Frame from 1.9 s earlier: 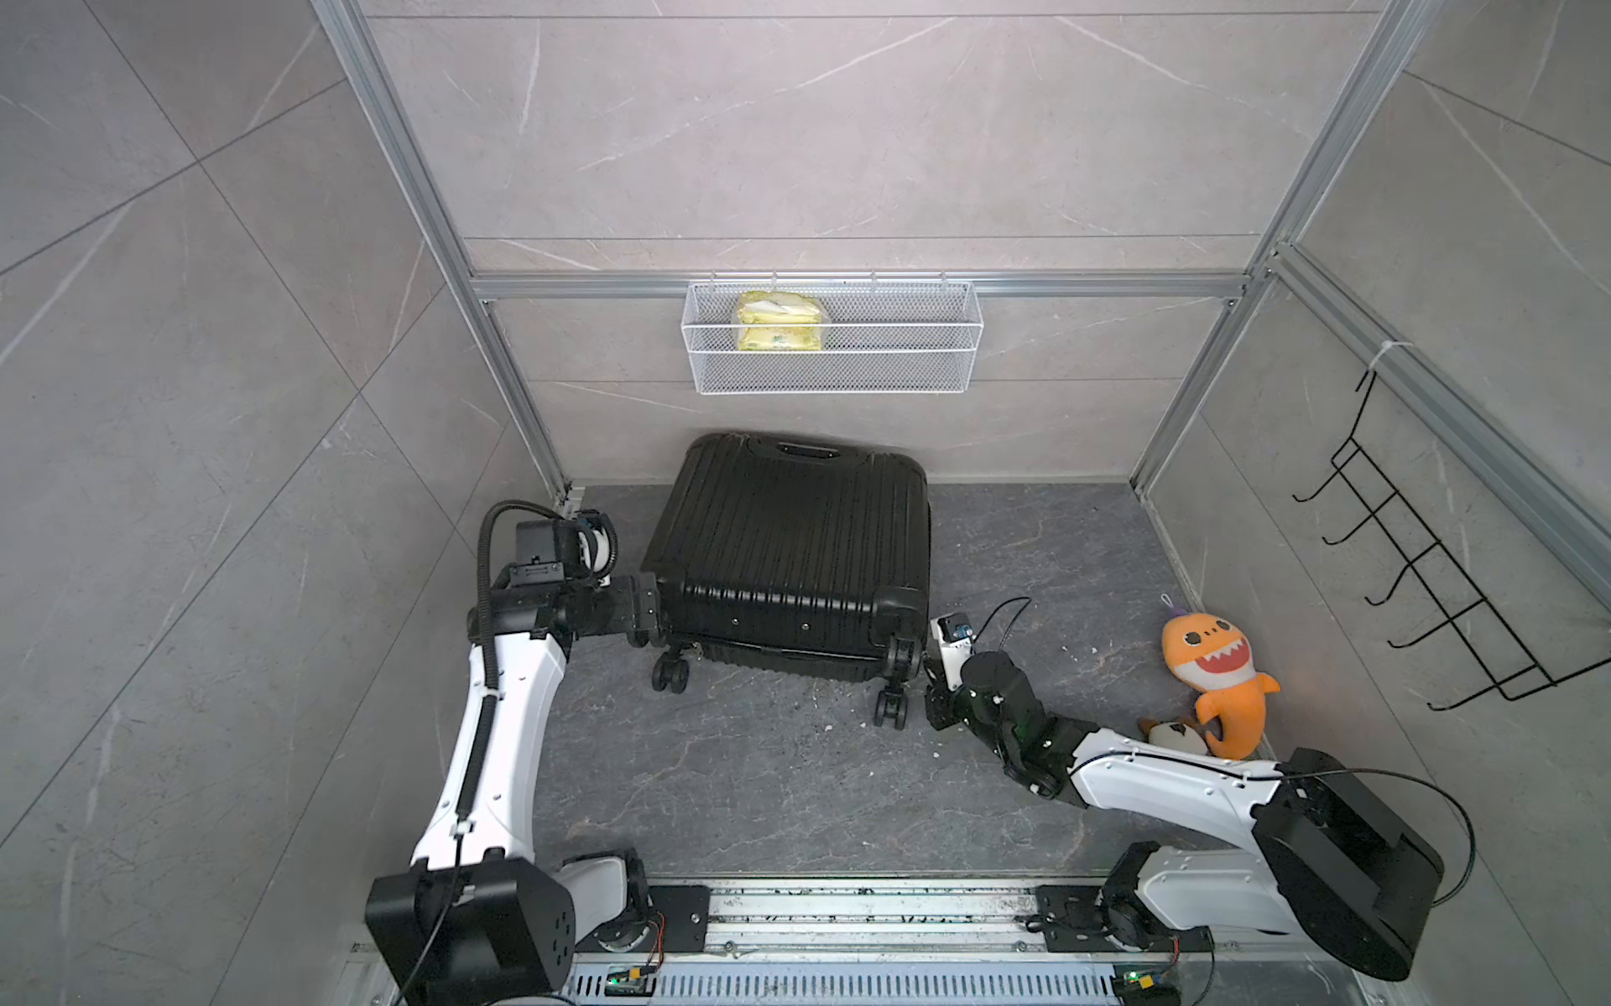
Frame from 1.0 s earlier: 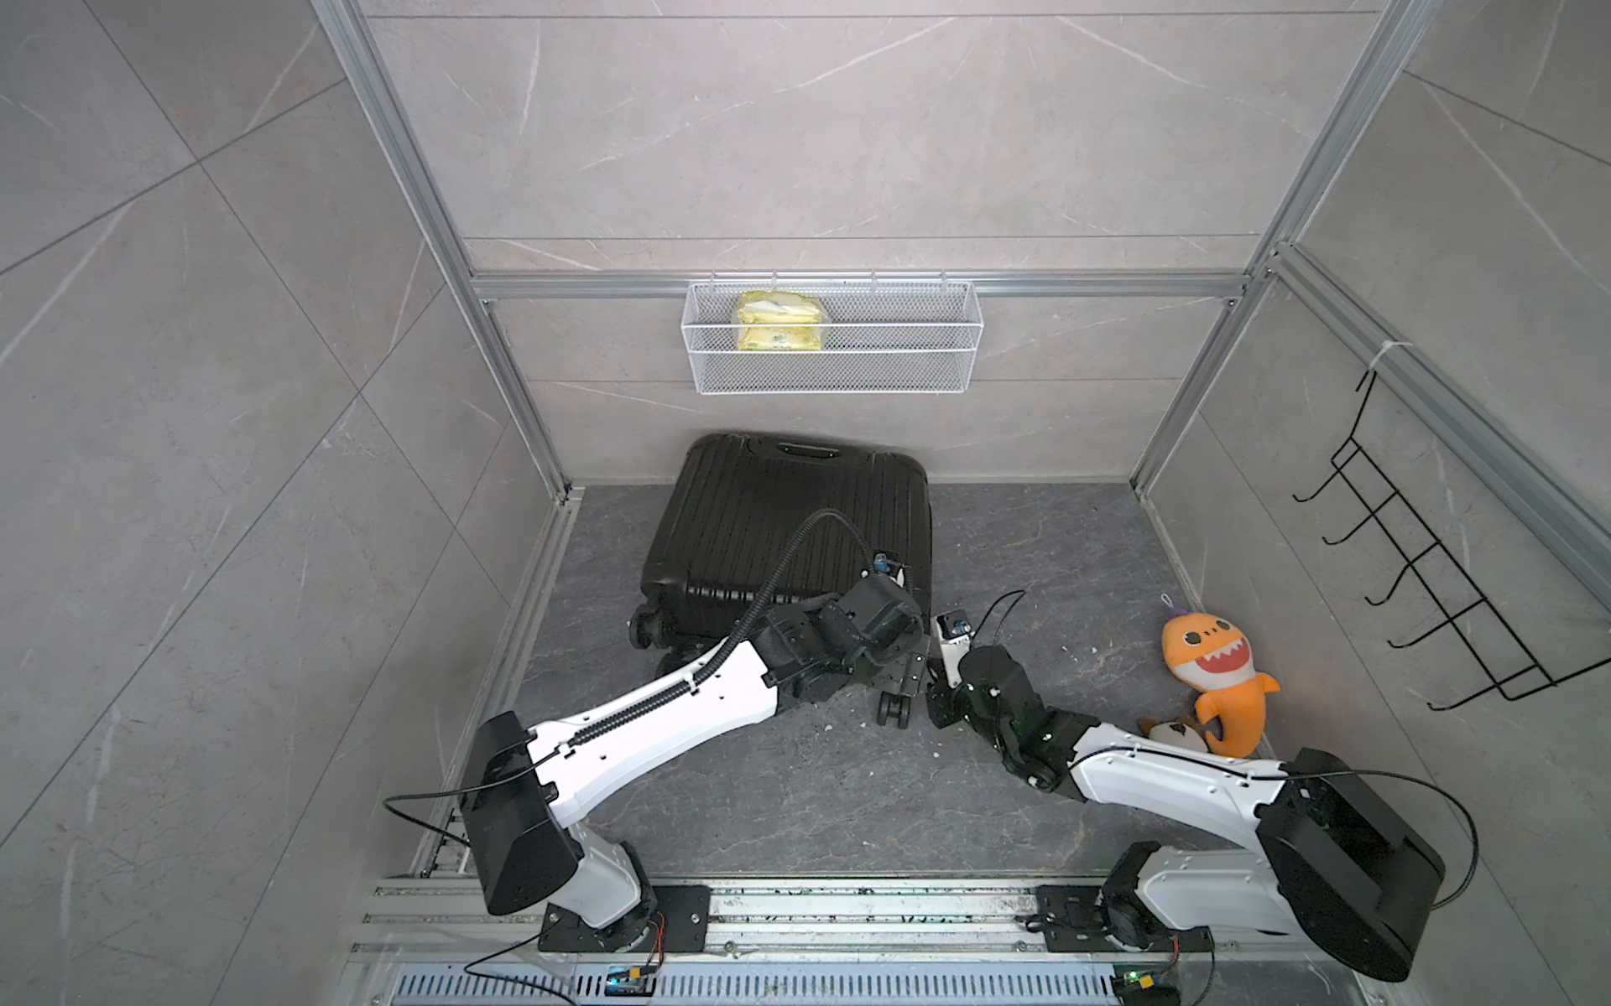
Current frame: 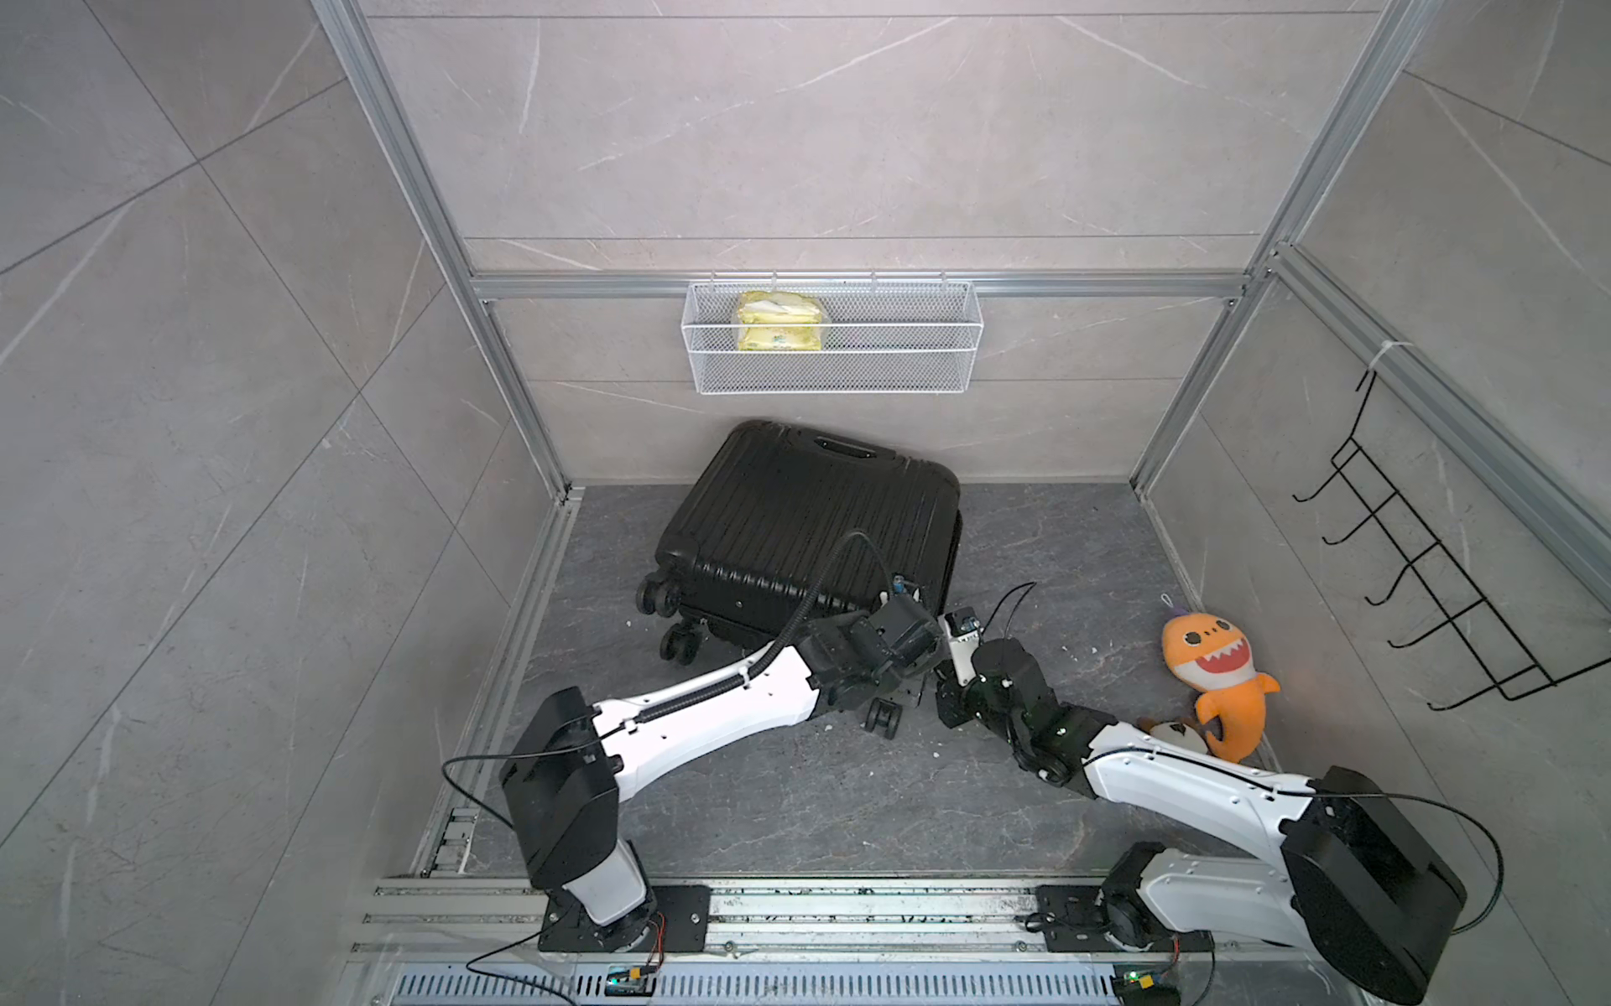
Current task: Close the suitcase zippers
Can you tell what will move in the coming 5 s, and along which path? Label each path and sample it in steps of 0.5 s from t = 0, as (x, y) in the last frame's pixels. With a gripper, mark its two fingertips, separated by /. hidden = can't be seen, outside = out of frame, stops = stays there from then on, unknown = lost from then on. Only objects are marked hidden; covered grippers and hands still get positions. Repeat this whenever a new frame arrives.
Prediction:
black hard-shell suitcase: (805, 551) (798, 571) (803, 591) (799, 589) (805, 584) (809, 573) (806, 564) stops
robot's left gripper: (886, 660)/(914, 668) (821, 694)/(849, 706) (799, 729)/(825, 744) (800, 727)/(826, 741) (787, 716)/(813, 729) (725, 700)/(763, 705) (654, 627)/(713, 620) (744, 574)/(800, 575) (761, 577)/(816, 581) stops
robot's right gripper: (937, 665)/(938, 665) (938, 644)/(939, 643) (985, 609)/(986, 609) (975, 595)/(975, 595) (993, 612)/(994, 612) (975, 629)/(976, 629) (967, 681)/(968, 681) (962, 666)/(982, 662) (930, 666)/(957, 657) (931, 659)/(951, 654) (922, 651)/(940, 646)

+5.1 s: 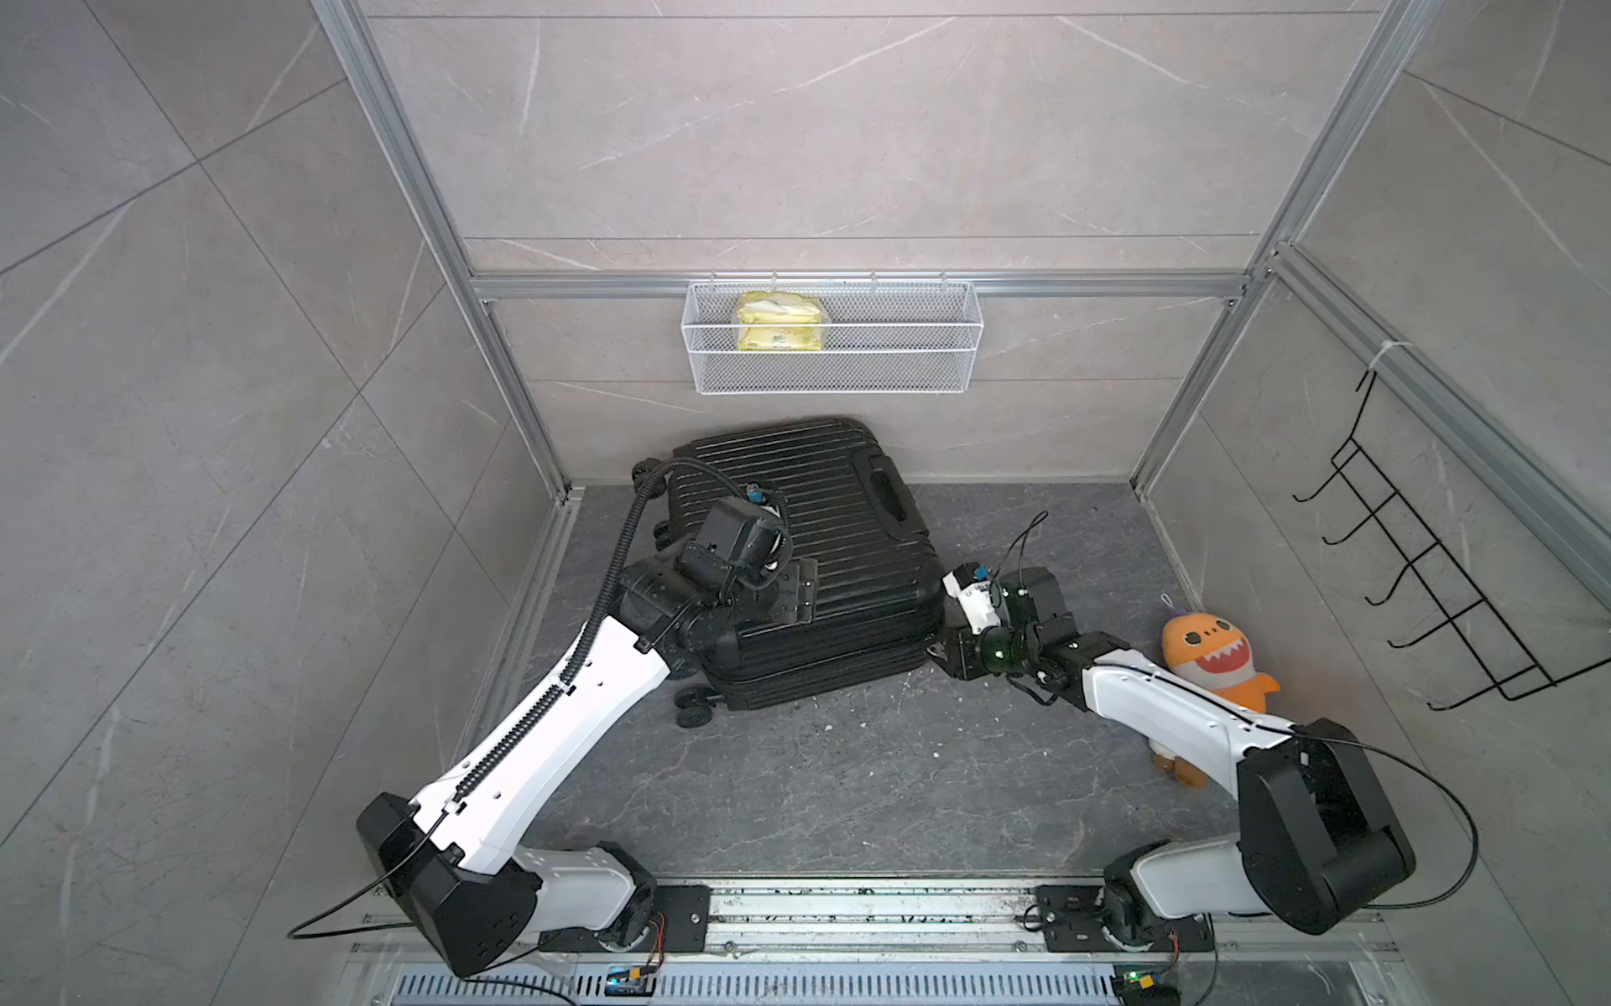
black hard-shell suitcase: (803, 561) (801, 561) (801, 561) (801, 567) (799, 570) (793, 573) (770, 584) (760, 588) (753, 601) (753, 626) (767, 615)
robot's left gripper: (761, 577)/(816, 582) (765, 579)/(820, 584) (811, 554)/(864, 557) (882, 504)/(931, 499) (894, 517)/(934, 514) (897, 515)/(931, 513) (878, 534)/(890, 534) (864, 532)/(878, 532) (870, 549)/(885, 549) (884, 607)/(901, 611) (890, 630)/(904, 638)
robot's right gripper: (921, 649)/(938, 644) (926, 646)/(932, 645) (930, 654)/(931, 654) (927, 669)/(928, 669) (924, 678)/(925, 677) (913, 690)/(914, 690) (884, 708)/(885, 708) (899, 699)/(901, 698) (902, 674)/(903, 673) (921, 613)/(922, 612) (952, 598)/(954, 598)

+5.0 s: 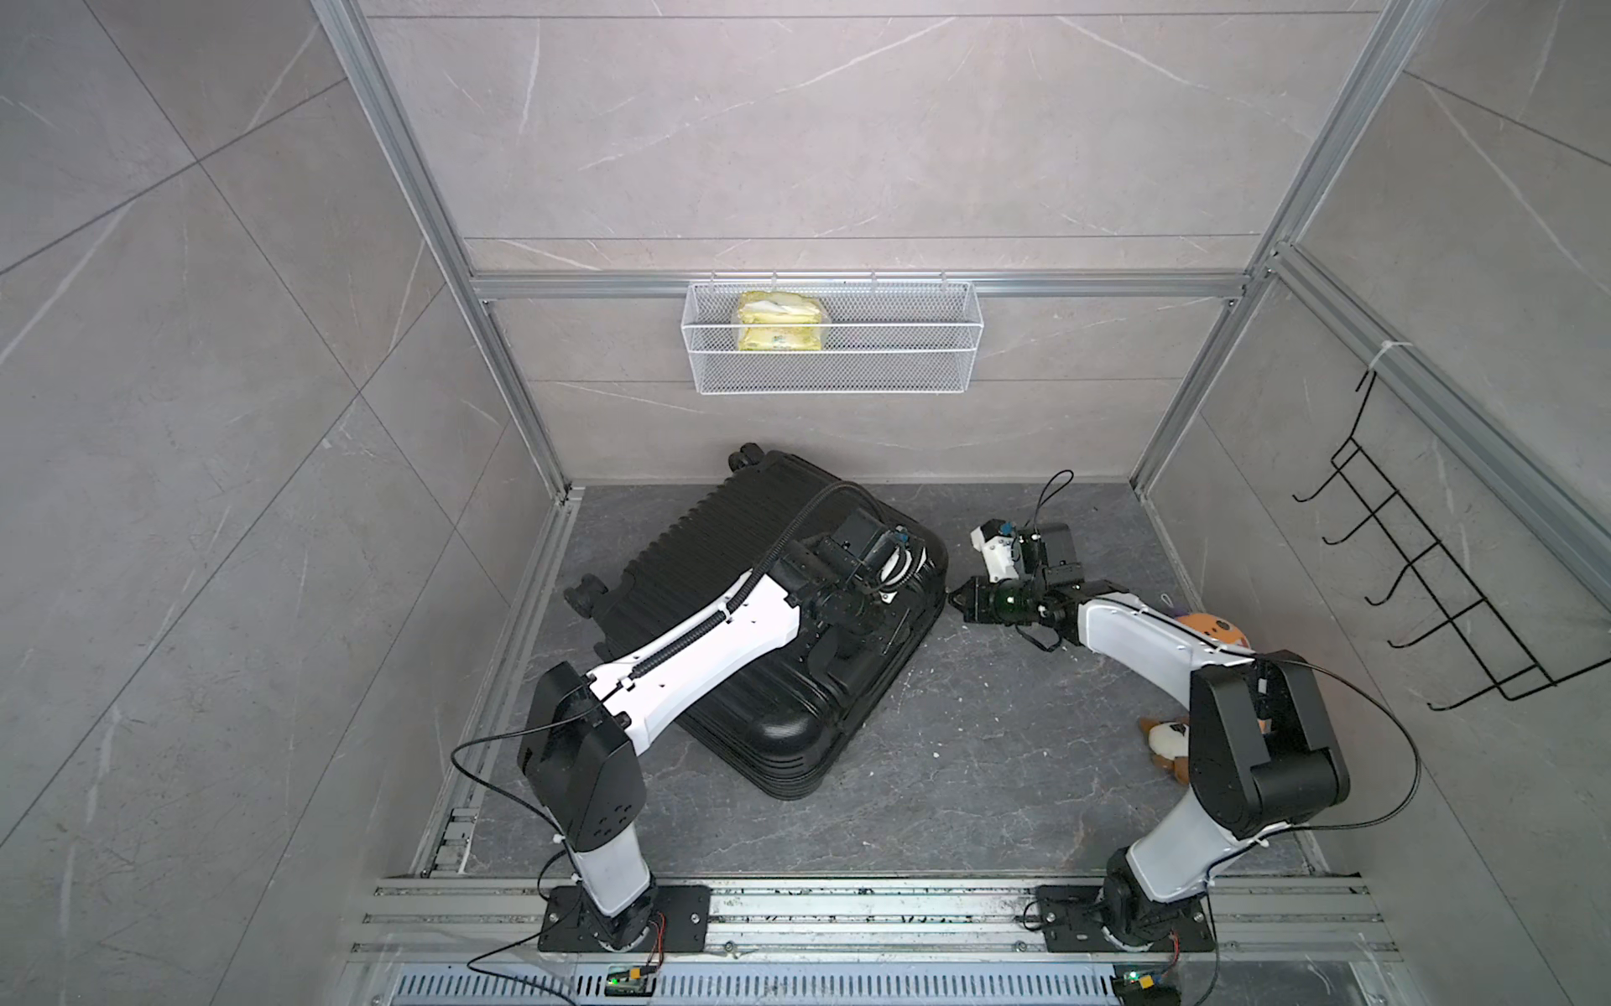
black hard-shell suitcase: (768, 614) (780, 593) (781, 589) (764, 584) (770, 592) (801, 605) (788, 607) (758, 595) (735, 578) stops
robot's left gripper: (890, 630)/(904, 638) (869, 631)/(879, 641) (853, 642)/(861, 653) (841, 630)/(849, 640) (822, 643)/(847, 672) (842, 644)/(876, 677) (883, 707)/(915, 731) (793, 687)/(836, 693) (691, 657)/(742, 629) (643, 667)/(676, 615) (679, 672)/(705, 626)
robot's right gripper: (954, 599)/(955, 599) (965, 611)/(966, 611) (960, 611)/(961, 611) (929, 581)/(930, 581) (955, 587)/(956, 587) (980, 610)/(982, 609) (964, 641)/(965, 640) (912, 682)/(912, 681) (855, 705)/(856, 704) stops

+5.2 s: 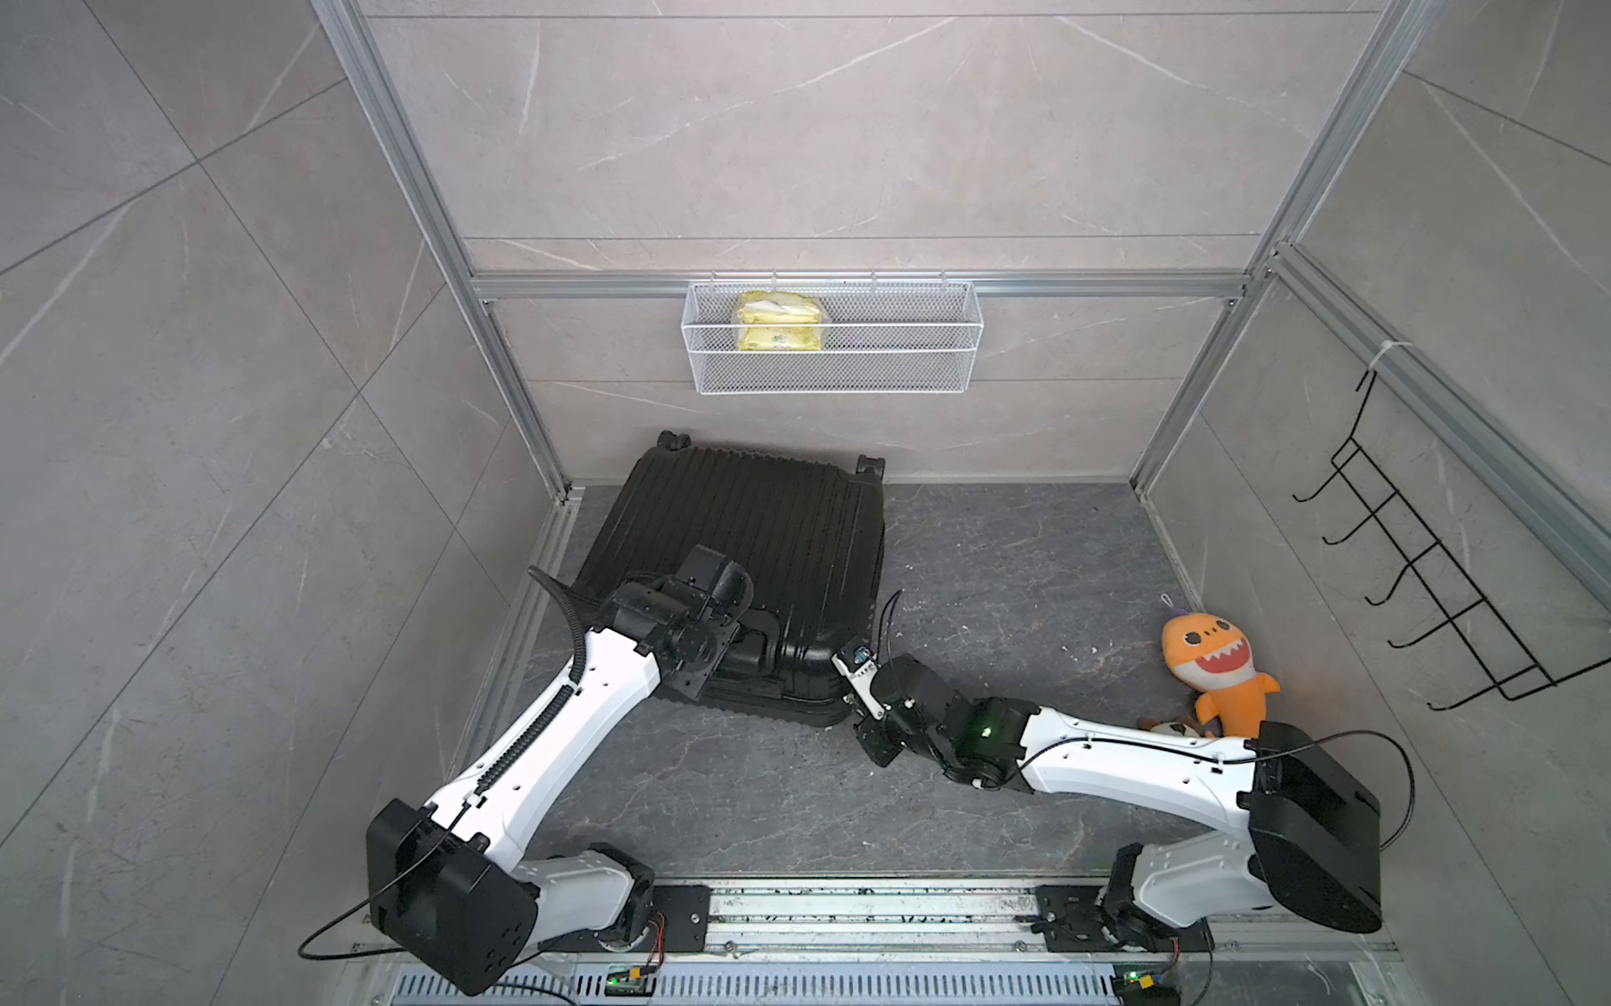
black hard-shell suitcase: (733, 578) (745, 578) (760, 571) (755, 591) (754, 596) (758, 594) (767, 590) (788, 585) (861, 573) stops
robot's left gripper: (693, 674)/(714, 638) (685, 657)/(694, 640) (681, 642)/(692, 627) (650, 648)/(665, 634) (652, 646)/(669, 633) (659, 643)/(679, 630) (661, 644)/(681, 630) (691, 640)/(712, 627) (764, 618)/(785, 607) (731, 585)/(795, 581) (587, 632)/(655, 613)
robot's right gripper: (853, 705)/(854, 704) (851, 715)/(852, 714) (873, 684)/(874, 683) (918, 642)/(919, 642) (933, 610)/(934, 609) (936, 591)/(936, 591) (932, 587)/(933, 587) (955, 581)/(956, 581) (1022, 584)/(1024, 584) (1065, 583)/(1109, 594) (1081, 637)/(1127, 654)

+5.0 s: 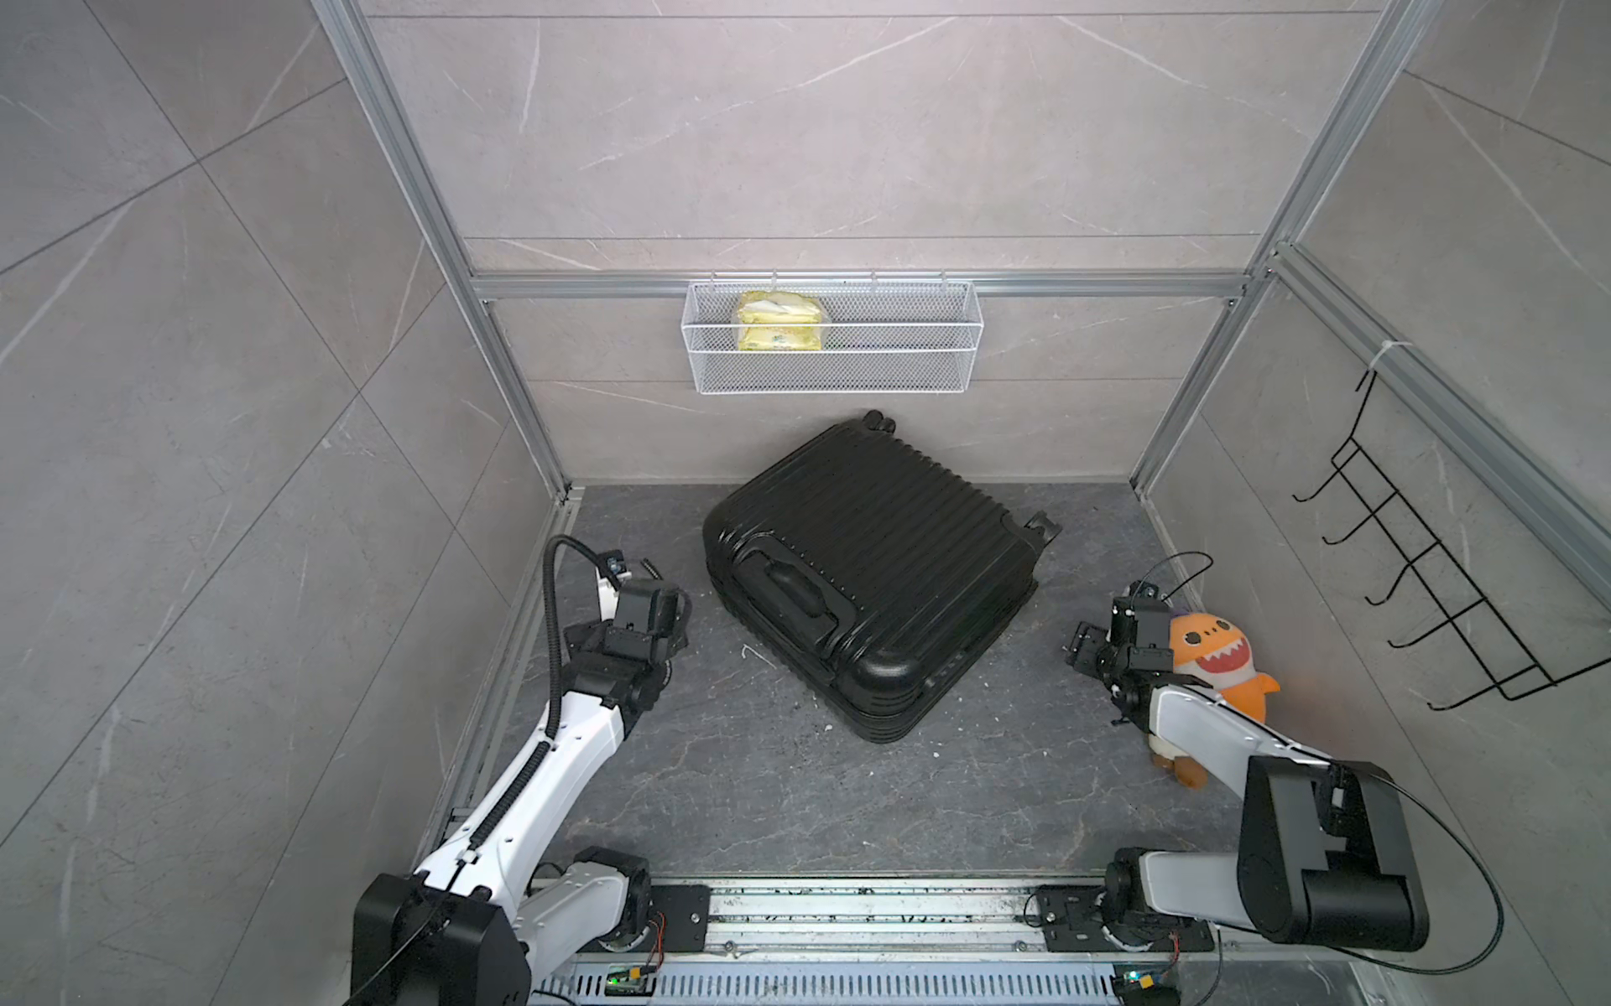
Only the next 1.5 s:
robot's left gripper: (587, 632)/(655, 613) (603, 657)/(664, 646) (614, 640)/(673, 634) (612, 638)/(671, 632)
robot's right gripper: (1081, 637)/(1127, 654) (1055, 627)/(1104, 639) (1029, 623)/(1088, 628) (1021, 613)/(1079, 613)

